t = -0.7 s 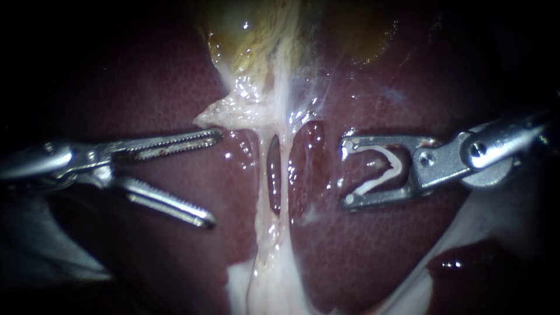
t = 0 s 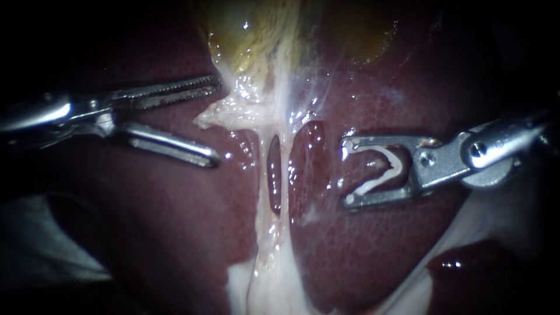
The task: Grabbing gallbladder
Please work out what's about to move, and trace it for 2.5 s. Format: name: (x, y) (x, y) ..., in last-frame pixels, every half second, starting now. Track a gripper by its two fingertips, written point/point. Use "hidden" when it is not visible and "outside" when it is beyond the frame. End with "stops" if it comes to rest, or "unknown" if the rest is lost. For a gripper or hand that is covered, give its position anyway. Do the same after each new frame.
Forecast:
gallbladder: (261, 54) (262, 54) (262, 54) (258, 50) (251, 43) (248, 39)
left gripper: (219, 82)/(217, 161) (233, 102)/(233, 145) (243, 117)/(243, 130) (229, 105)/(231, 115) (210, 83)/(214, 93) (200, 73)/(204, 85)

